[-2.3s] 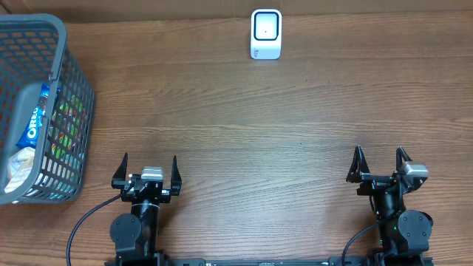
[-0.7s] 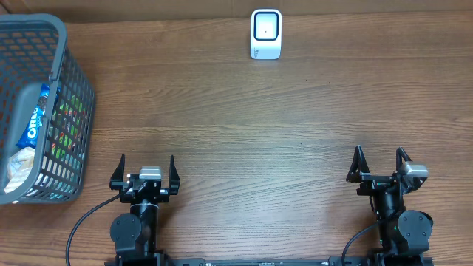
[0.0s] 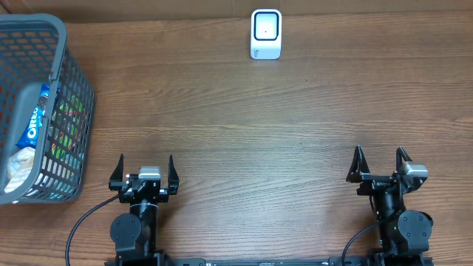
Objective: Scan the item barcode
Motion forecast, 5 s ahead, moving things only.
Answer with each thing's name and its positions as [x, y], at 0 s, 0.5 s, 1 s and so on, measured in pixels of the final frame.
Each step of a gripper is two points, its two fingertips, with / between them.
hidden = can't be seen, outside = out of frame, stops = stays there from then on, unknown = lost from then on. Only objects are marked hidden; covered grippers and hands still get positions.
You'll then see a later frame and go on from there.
green snack bag: [65, 129] [65, 129] [65, 129] [65, 129] [65, 129] hidden hidden [65, 129] [65, 129] [66, 125] [38, 96]
robot's left gripper: [125, 156]/[166, 157] [125, 156]/[167, 157] [140, 151]/[180, 158] [147, 147]/[188, 160] [145, 131]/[188, 149] [142, 92]/[184, 110] [144, 79]/[182, 93] outside/[25, 44] outside/[13, 83] [62, 131]/[81, 114] [58, 105]/[58, 105]
robot's right gripper: [357, 147]/[396, 148] [357, 147]/[396, 148] [355, 148]/[393, 148] [353, 147]/[393, 142] [370, 155]/[415, 144] [370, 130]/[416, 121] [339, 97]/[377, 99] [329, 98]/[364, 101] [329, 106]/[363, 110] [329, 113]/[363, 118] [329, 115]/[363, 121]

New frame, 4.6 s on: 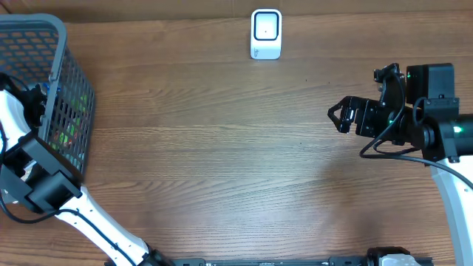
green snack bag: [67, 124] [31, 89] [68, 75] [186, 112] [212, 143] stops
beige plastic pouch: [35, 169] [35, 169] [35, 169] [35, 169] [35, 169] [35, 169] [35, 169] [32, 165] [30, 162] stops
robot's left gripper: [69, 125]/[79, 116] [36, 87]/[36, 87] [79, 19]/[80, 19] [208, 107]/[209, 107] [207, 141]/[222, 139] [141, 58]/[179, 48] outside/[0, 64] [3, 107]/[35, 86] [32, 102]/[53, 90] [35, 106]/[61, 91] outside/[17, 39]
robot's right gripper: [329, 114]/[363, 119] [329, 114]/[363, 120] [329, 109]/[363, 115] [332, 103]/[367, 108] [333, 103]/[369, 108] [333, 101]/[369, 105] [333, 101]/[369, 105] [331, 100]/[366, 105] stops

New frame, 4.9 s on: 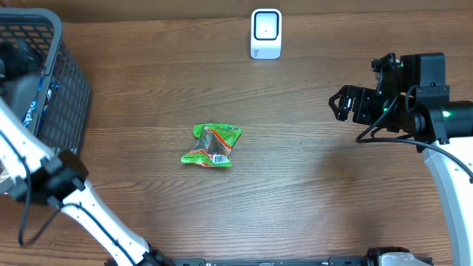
blue Oreo pack: [36, 111] [36, 111] [36, 111] hidden [36, 111] [36, 111] [22, 87] [34, 69] [117, 110] [184, 144] [182, 144]
robot's left gripper: [5, 76]/[40, 57] [51, 62]/[103, 52] [177, 73]/[213, 89] outside/[47, 10] outside/[33, 72] [32, 107]/[63, 98] [48, 108]/[49, 108] [35, 16]/[37, 16] [166, 84]/[167, 83] [175, 127]/[206, 119] [14, 70]/[62, 44]

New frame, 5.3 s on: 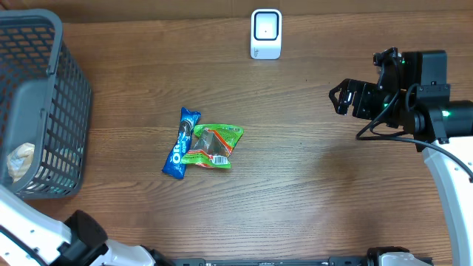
green snack bag: [213, 146] [213, 146] [213, 146] [213, 146] [213, 146] [217, 150] [228, 153] stops
beige plastic pouch: [35, 163] [36, 165] [36, 166] [56, 135] [94, 76] [197, 125] [207, 144] [197, 146] [195, 143] stops
robot's left gripper: outside outside/[20, 136] [34, 178]/[44, 162] [30, 145]/[30, 145] [78, 73]/[78, 73] [184, 117]/[184, 117] [166, 142]/[190, 135] [48, 80]/[96, 59] outside [23, 181]/[49, 149] [48, 190]/[69, 164]

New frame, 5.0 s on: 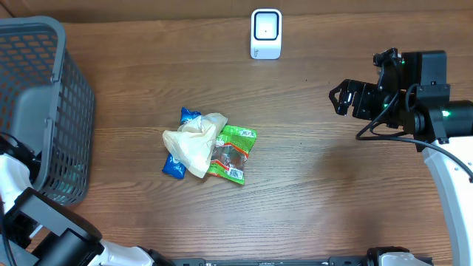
green snack bag: [228, 154] [228, 154] [228, 154] [228, 154] [228, 154] [228, 154] [223, 160] [218, 160] stops
beige plastic pouch: [195, 143] [195, 143] [195, 143] [195, 143] [195, 143] [195, 143] [197, 143] [197, 139] [202, 133] [205, 128] [205, 128]
teal packet: [54, 185] [45, 171] [26, 132] [31, 104] [134, 120] [238, 136] [236, 154] [239, 157] [253, 162] stops
robot's left gripper: [49, 190]/[69, 165] [63, 178]/[63, 177] [25, 136]/[25, 136] [29, 75]/[29, 75] [170, 76]/[171, 76] [249, 123]/[249, 123] [239, 143]/[239, 143] [233, 124]/[252, 124] [198, 69]/[225, 65] [185, 73]/[219, 66] [185, 74]/[219, 67]
robot's right gripper: [330, 95]/[365, 101] [330, 95]/[365, 101] [330, 95]/[365, 101] [330, 95]/[364, 101] [330, 94]/[365, 100] [330, 94]/[364, 100] [330, 94]/[364, 101] [325, 91]/[357, 98] [299, 107]/[328, 115] [271, 135]/[293, 145] [260, 157]/[262, 158]

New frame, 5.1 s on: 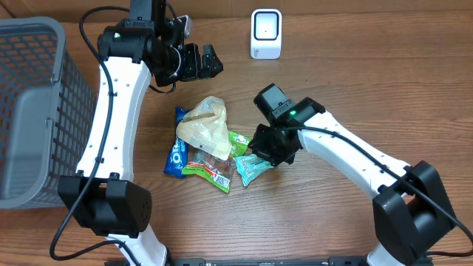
teal packet: [256, 163] [255, 166] [274, 147] [277, 146] [279, 145] [279, 141] [265, 136] [265, 123] [277, 123] [283, 128] [285, 129]
robot's right gripper: [259, 157]/[261, 158] [259, 168]/[259, 168] [279, 143]/[283, 144] [294, 105]/[314, 107] [269, 133]/[290, 140] [271, 146]/[285, 149] [274, 147]/[274, 147] [276, 121]/[276, 121] [279, 136]/[279, 137] [294, 121]/[310, 124] [261, 116]/[278, 108]

